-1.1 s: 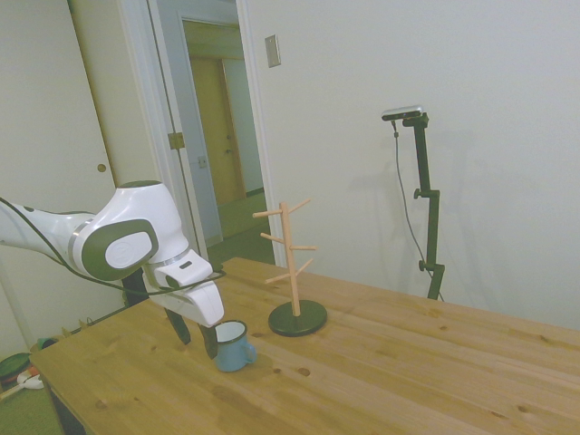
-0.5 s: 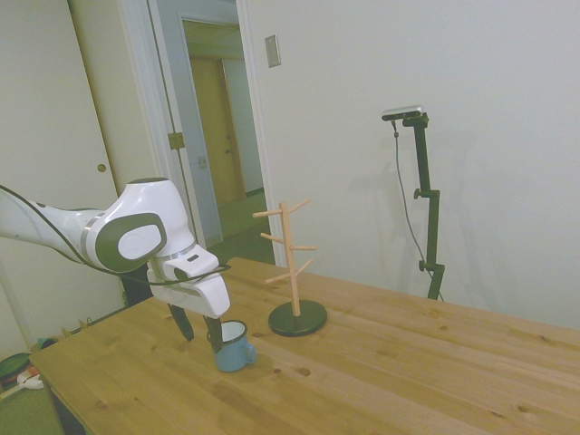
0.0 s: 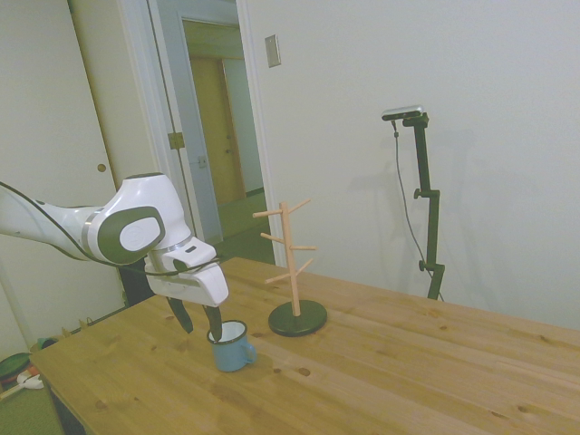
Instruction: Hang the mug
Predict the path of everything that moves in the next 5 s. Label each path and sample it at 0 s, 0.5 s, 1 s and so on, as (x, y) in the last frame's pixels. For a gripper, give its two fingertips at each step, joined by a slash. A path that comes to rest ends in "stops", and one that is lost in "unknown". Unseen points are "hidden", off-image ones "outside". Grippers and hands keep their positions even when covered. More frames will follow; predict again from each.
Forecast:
blue enamel mug: (231, 346) (231, 346) (231, 346) (231, 346) (231, 346) (230, 345) (229, 343) (225, 339) (215, 310) (202, 255) (214, 229)
gripper: (217, 336)/(192, 329) (218, 330)/(193, 324) (219, 323)/(194, 319) (221, 331)/(197, 326) (223, 336)/(199, 333) (223, 336)/(204, 333) (218, 337)/(211, 335) (216, 337)/(214, 337) (202, 310)/(202, 310) (188, 251)/(188, 251) (202, 225)/(202, 225)

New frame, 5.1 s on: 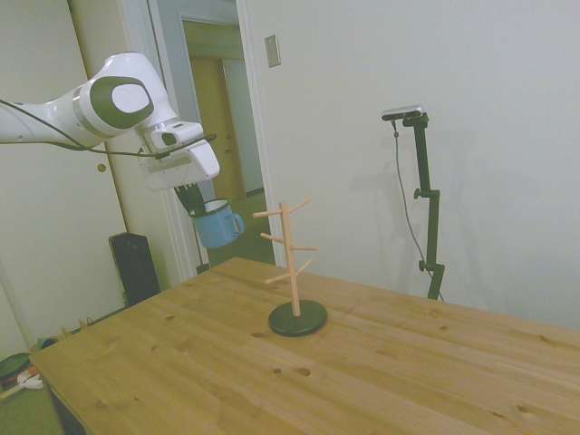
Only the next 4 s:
blue enamel mug: (217, 224) (222, 209) (233, 209) (238, 210) (242, 211) (250, 217) (262, 230) (273, 240) (281, 238)
gripper: (204, 222)/(204, 222) (210, 208)/(210, 208) (220, 205)/(220, 205) (222, 208)/(222, 208) (228, 209)/(228, 209) (234, 212)/(234, 212) (239, 213)/(239, 213) (243, 212)/(238, 212) (244, 216)/(231, 217)

